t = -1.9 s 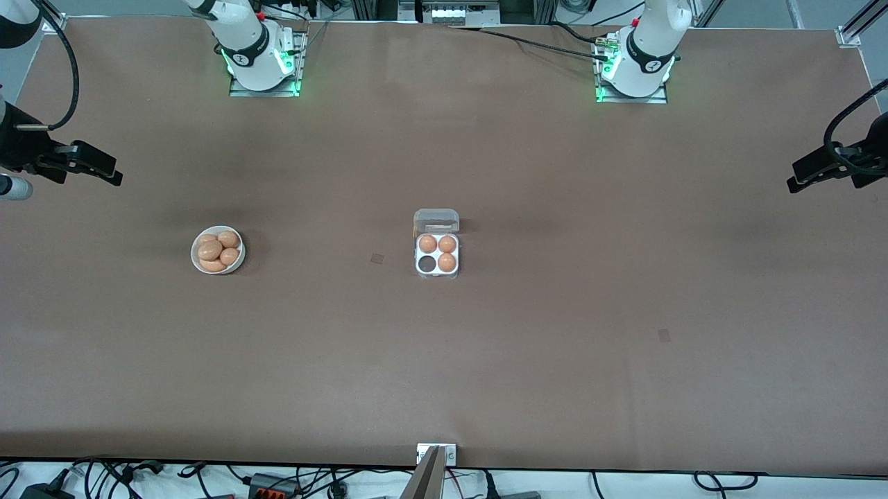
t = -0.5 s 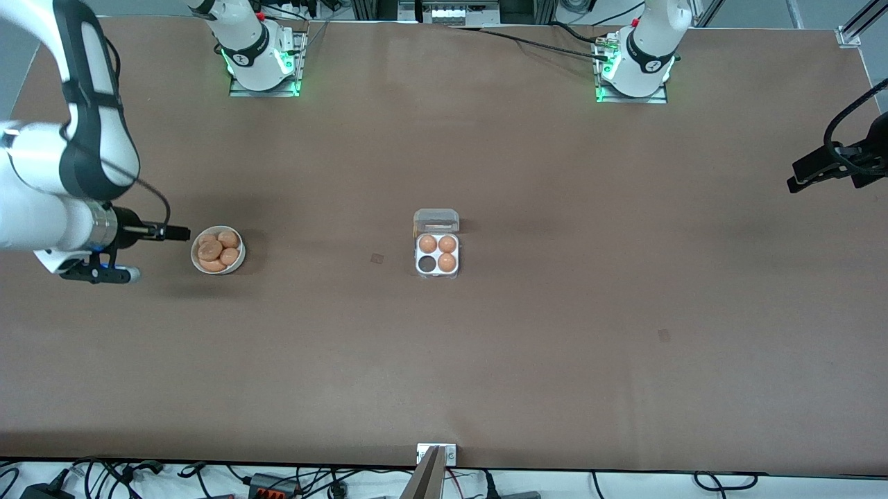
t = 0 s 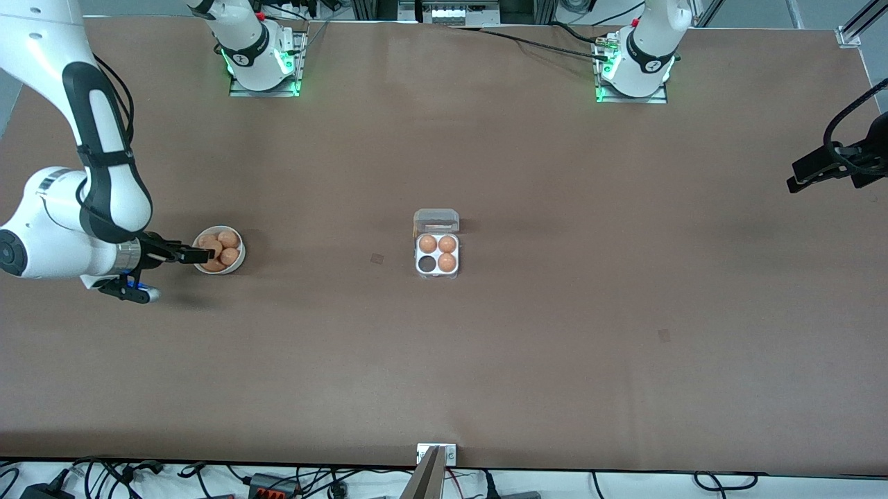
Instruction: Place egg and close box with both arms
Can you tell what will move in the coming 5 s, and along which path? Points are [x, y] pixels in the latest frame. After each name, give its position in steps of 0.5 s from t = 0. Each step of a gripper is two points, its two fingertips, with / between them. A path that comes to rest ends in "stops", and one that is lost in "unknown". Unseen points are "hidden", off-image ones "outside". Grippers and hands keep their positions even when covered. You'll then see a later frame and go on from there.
brown egg: [209, 249] [209, 249] [209, 249] [209, 249] [225, 257] [253, 271] [281, 285] [363, 283] [400, 280] [421, 271] [427, 266]
robot's left gripper: [791, 188]/[852, 183] [791, 188]/[851, 183] [787, 183]/[847, 179] [774, 188]/[833, 185] [750, 212]/[805, 209] [756, 213]/[785, 212] [768, 213]/[768, 213] stops
robot's right gripper: [180, 245]/[211, 253] [195, 246]/[221, 254] [198, 249]/[220, 256] [202, 250]/[219, 255] [203, 252]/[217, 256] [188, 266]/[203, 267] [264, 286]/[282, 281] [352, 287]/[371, 280] [392, 284]/[410, 277] [411, 272]/[428, 265] [418, 273]/[435, 267]

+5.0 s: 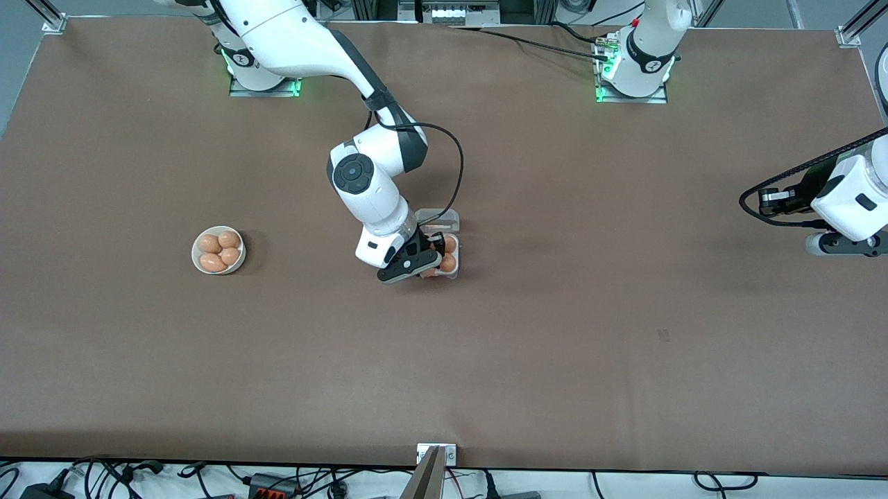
robot's left gripper: [763, 213]/[763, 213] [762, 213]/[763, 213] [762, 213]/[763, 213] [762, 213]/[763, 213] [758, 211]/[760, 211] [719, 199]/[721, 200] [657, 179]/[659, 180] [569, 157]/[570, 157] [478, 162]/[480, 162] [440, 176]/[442, 176] [435, 184]/[435, 184]
robot's right gripper: [418, 273]/[435, 267] [418, 273]/[436, 267] [417, 273]/[435, 266] [400, 275]/[435, 261] [300, 270]/[343, 264] [201, 264]/[248, 268] [145, 262]/[194, 271] [76, 258]/[127, 264] [46, 224]/[99, 226] [60, 199]/[112, 201] [61, 195]/[113, 197]

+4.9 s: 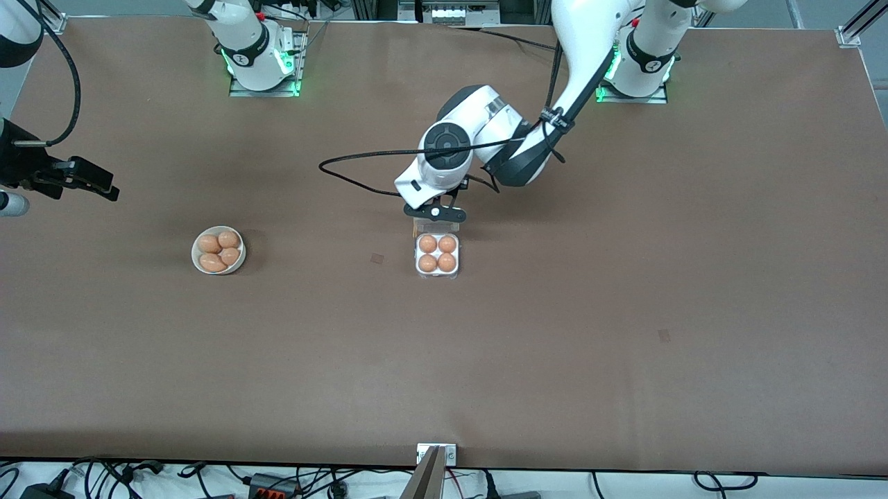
robot's left gripper: [435, 185]/[436, 185] [433, 186]/[434, 186] [435, 206]/[436, 206] [444, 242]/[444, 242] [443, 262]/[444, 262] [447, 264]/[447, 264] [519, 288]/[520, 289] [617, 276]/[618, 276] [680, 245]/[688, 247] [737, 230]/[780, 247] [746, 230]/[799, 245]

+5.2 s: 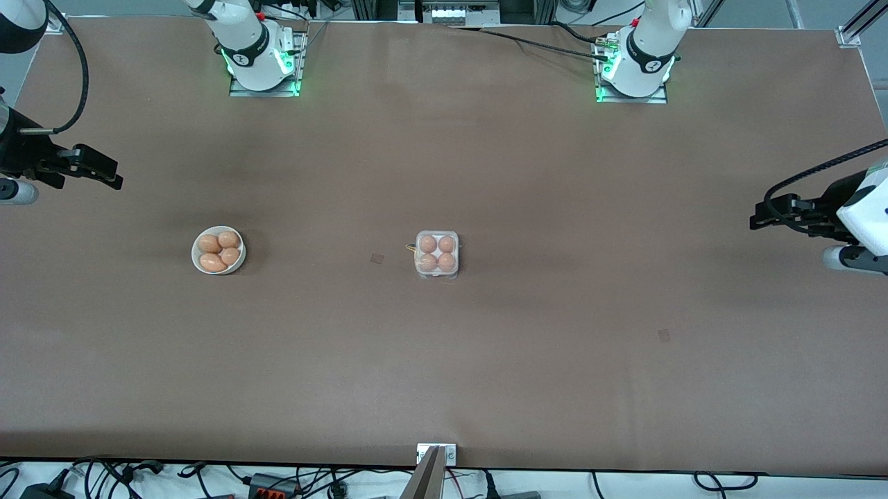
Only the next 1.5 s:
robot's left gripper: [752, 224]/[807, 231] [744, 200]/[799, 205] [741, 190]/[795, 195] [734, 191]/[788, 194]

